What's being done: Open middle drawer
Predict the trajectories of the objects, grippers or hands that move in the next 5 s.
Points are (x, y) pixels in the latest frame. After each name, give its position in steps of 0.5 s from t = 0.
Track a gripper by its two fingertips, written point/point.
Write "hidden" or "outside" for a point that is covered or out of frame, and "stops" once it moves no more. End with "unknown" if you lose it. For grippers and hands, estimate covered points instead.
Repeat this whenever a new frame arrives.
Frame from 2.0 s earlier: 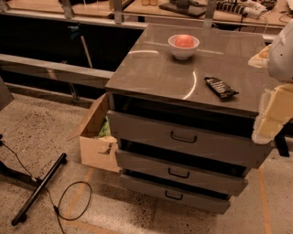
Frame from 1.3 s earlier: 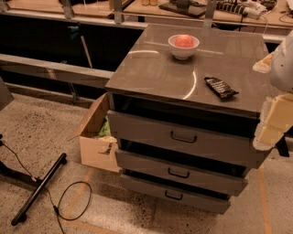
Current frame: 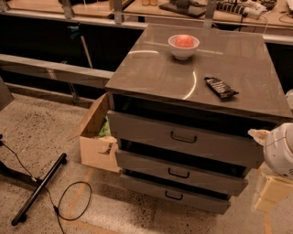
robot gripper: (249, 132)/(257, 208) (243, 146)/(247, 218) (238, 161)/(238, 228) (232, 172)/(229, 232) (226, 177)/(223, 232) (220, 182)/(216, 232) (218, 173)/(214, 232) (216, 169)/(210, 230) (208, 170)/(204, 227) (203, 170)/(199, 223) (200, 168)/(194, 217)

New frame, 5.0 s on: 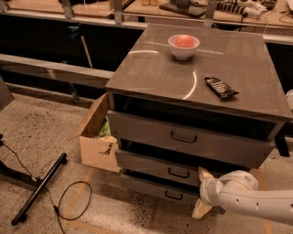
gray drawer with black handle: (180, 167) (180, 167) (180, 167) (180, 167) (180, 169) (179, 171) (179, 171) (178, 175) stops
robot gripper: (200, 168)/(194, 217) (202, 165)/(196, 211) (205, 162)/(197, 207) (203, 165)/(197, 197) (202, 168)/(198, 189) (202, 171)/(199, 184) (202, 172)/(199, 185) (204, 180)/(202, 191) (208, 183)/(207, 191) (209, 178)/(209, 182) (209, 175)/(209, 178)

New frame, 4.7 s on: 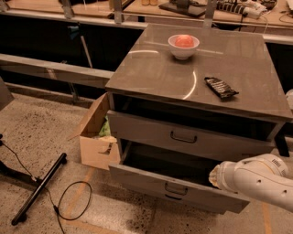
gray drawer with black handle: (178, 176) (178, 176) (178, 176) (178, 176) (178, 178) (177, 179) (177, 183) (176, 187) (175, 191) (173, 194) (172, 197)
robot gripper: (210, 176)/(210, 180) (209, 174)/(209, 178) (208, 175)/(208, 178) (206, 177)/(206, 181) (204, 181)/(204, 184) (201, 184)/(201, 187) (202, 191)/(202, 195) (207, 201)/(207, 205) (210, 211)/(211, 215) (212, 221)/(213, 224) (214, 230)/(215, 232)

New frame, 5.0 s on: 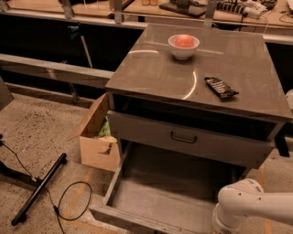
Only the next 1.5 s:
robot gripper: (214, 230)/(215, 232) (221, 219)/(222, 223) (229, 208)/(229, 212) (233, 201)/(233, 205)

